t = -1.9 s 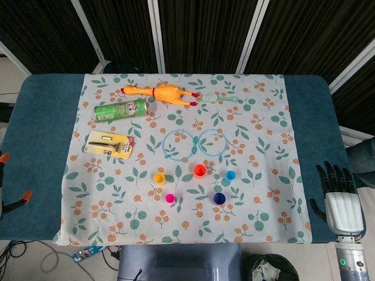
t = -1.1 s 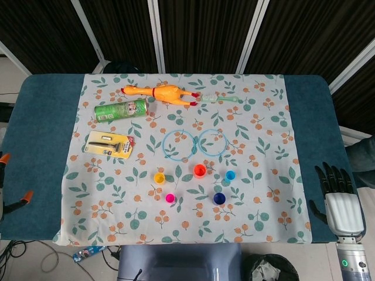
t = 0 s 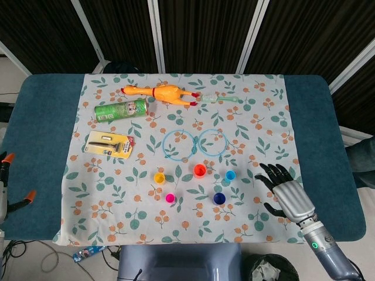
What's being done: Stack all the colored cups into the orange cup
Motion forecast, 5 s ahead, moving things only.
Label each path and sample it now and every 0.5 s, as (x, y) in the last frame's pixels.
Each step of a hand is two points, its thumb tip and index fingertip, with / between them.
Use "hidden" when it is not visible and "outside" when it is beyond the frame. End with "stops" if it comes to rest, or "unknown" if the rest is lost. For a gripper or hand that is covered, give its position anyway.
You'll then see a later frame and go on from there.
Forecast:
dark blue cup: (219, 198) (219, 198) (219, 198) (219, 198) (219, 198) (220, 199) (220, 198) (217, 188) (206, 169) (200, 168) (200, 169)
left robot hand: (35, 191)/(13, 154) (36, 191)/(16, 155) (36, 191)/(16, 155) (36, 191)/(15, 154) (35, 191)/(15, 154) (36, 191)/(16, 154) (36, 191)/(16, 155) (36, 191)/(15, 155) (34, 191)/(13, 154) (30, 189)/(6, 153) (29, 189)/(6, 153)
right robot hand: (265, 204)/(255, 177) (240, 207)/(227, 183) (225, 209)/(213, 189) (223, 207)/(212, 189) (221, 205)/(213, 190) (223, 205)/(216, 192) (223, 204)/(217, 191) (221, 195)/(214, 181) (210, 175)/(203, 162) (203, 174)/(197, 162) (207, 173)/(199, 149)

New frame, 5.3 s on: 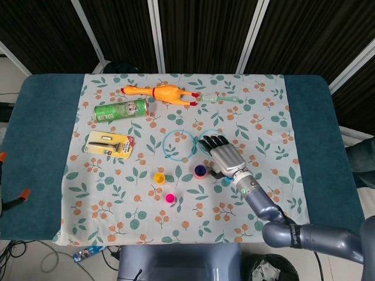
yellow cup: (159, 179) (159, 179) (159, 179) (159, 179) (159, 179) (159, 179) (159, 179) (159, 179) (166, 173) (184, 169) (202, 170)
left robot hand: (29, 189)/(5, 153) (35, 190)/(13, 153) (64, 186)/(56, 147) (110, 187)/(116, 154) (145, 190)/(159, 164) (154, 190)/(166, 170) (156, 186)/(165, 171) (157, 186)/(164, 173) (164, 180)/(171, 168) (182, 175)/(190, 163) (201, 176)/(209, 165)
right robot hand: (210, 172)/(200, 141) (261, 163)/(256, 126) (303, 197)/(306, 162) (305, 206)/(308, 172) (302, 208)/(304, 174) (304, 206)/(307, 172) (304, 206)/(308, 172) (304, 205)/(309, 171) (305, 204)/(310, 170) (307, 203)/(313, 170) (309, 203)/(316, 170)

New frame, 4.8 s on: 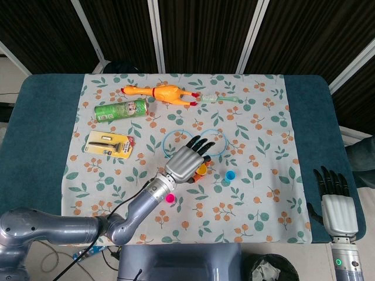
left robot hand: (200, 176)/(209, 164) (202, 177)/(210, 166) (199, 176)/(207, 165) (191, 172)/(201, 156) (178, 164)/(193, 136) (140, 148)/(149, 117) (115, 150)/(122, 120) (112, 151)/(118, 122) (109, 151)/(115, 122) stops
right robot hand: (308, 203)/(315, 170) (311, 203)/(318, 169) (309, 203)/(316, 169) (306, 203)/(312, 170) (299, 204)/(304, 170) (268, 191)/(265, 157) (243, 188)/(236, 161) (238, 185)/(234, 167) (234, 183)/(232, 170) (230, 181)/(228, 169) (228, 181)/(226, 169)

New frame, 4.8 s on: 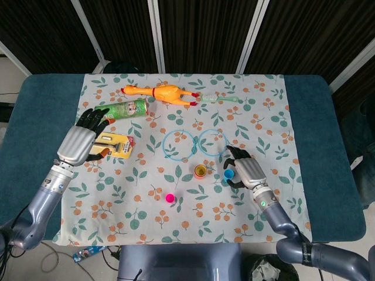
light blue cup: (229, 175) (229, 174) (226, 171) (216, 167) (208, 167) (205, 166) (202, 169) stops
left robot hand: (108, 149)/(114, 121) (108, 149)/(114, 121) (109, 149)/(114, 121) (109, 149)/(115, 121) (109, 148)/(115, 120) (108, 148)/(114, 119) (109, 149)/(115, 121) (111, 152)/(119, 124) (124, 166)/(134, 139) (136, 184)/(150, 157) (145, 199)/(163, 174)
right robot hand: (228, 180)/(225, 168) (228, 180)/(226, 168) (225, 177)/(223, 165) (216, 173)/(213, 162) (207, 173)/(205, 161) (204, 172)/(202, 161) (204, 175)/(199, 158) (206, 177)/(197, 146) (250, 165)/(247, 131) (280, 186)/(281, 152) (298, 198)/(302, 165)

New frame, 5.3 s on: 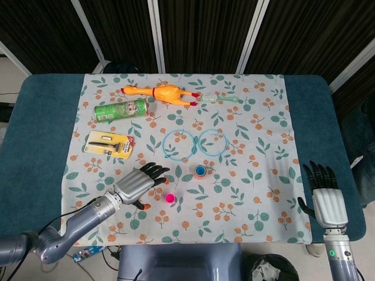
pink cup: (170, 198) (170, 198) (170, 198) (170, 198) (170, 198) (175, 190) (184, 177) (195, 168) (199, 167) (199, 169) (200, 170)
left robot hand: (150, 206)/(168, 183) (157, 207)/(173, 188) (163, 205)/(175, 191) (165, 204)/(176, 193) (167, 203)/(176, 193) (172, 195)/(181, 185) (181, 183)/(189, 171) (192, 173)/(199, 162) (196, 173)/(203, 162) (197, 174)/(204, 164) (192, 176)/(207, 149)
right robot hand: (299, 198)/(304, 165) (299, 198)/(304, 165) (299, 198)/(305, 164) (300, 197)/(306, 164) (301, 196)/(308, 164) (302, 196)/(309, 163) stops

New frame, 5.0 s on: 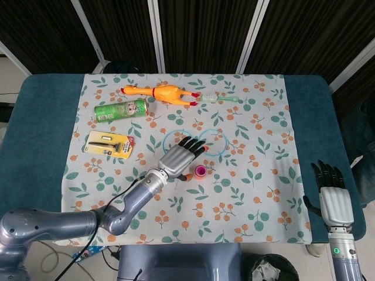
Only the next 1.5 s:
left robot hand: (192, 176)/(207, 149) (168, 162)/(185, 130) (96, 167)/(96, 131) (55, 181)/(44, 147)

